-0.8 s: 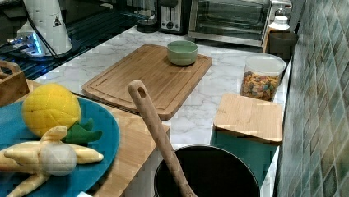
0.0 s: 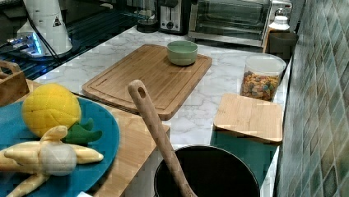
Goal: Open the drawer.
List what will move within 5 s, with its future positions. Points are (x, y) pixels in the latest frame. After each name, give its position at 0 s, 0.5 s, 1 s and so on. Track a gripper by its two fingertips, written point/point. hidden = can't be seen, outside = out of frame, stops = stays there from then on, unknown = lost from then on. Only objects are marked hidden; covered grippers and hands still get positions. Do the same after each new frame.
wooden drawer: (70, 153) (70, 153) (70, 153) (70, 153) (70, 153) (70, 153) (70, 153) (70, 153) (70, 153) (74, 149) (93, 126)
black robot gripper: outside outside outside (105, 66)/(136, 59) (88, 80)/(122, 71) (89, 89)/(121, 84) (90, 97)/(120, 97) (90, 106)/(119, 110) (94, 109)/(125, 109) (103, 107)/(136, 103) (124, 90)/(152, 88)

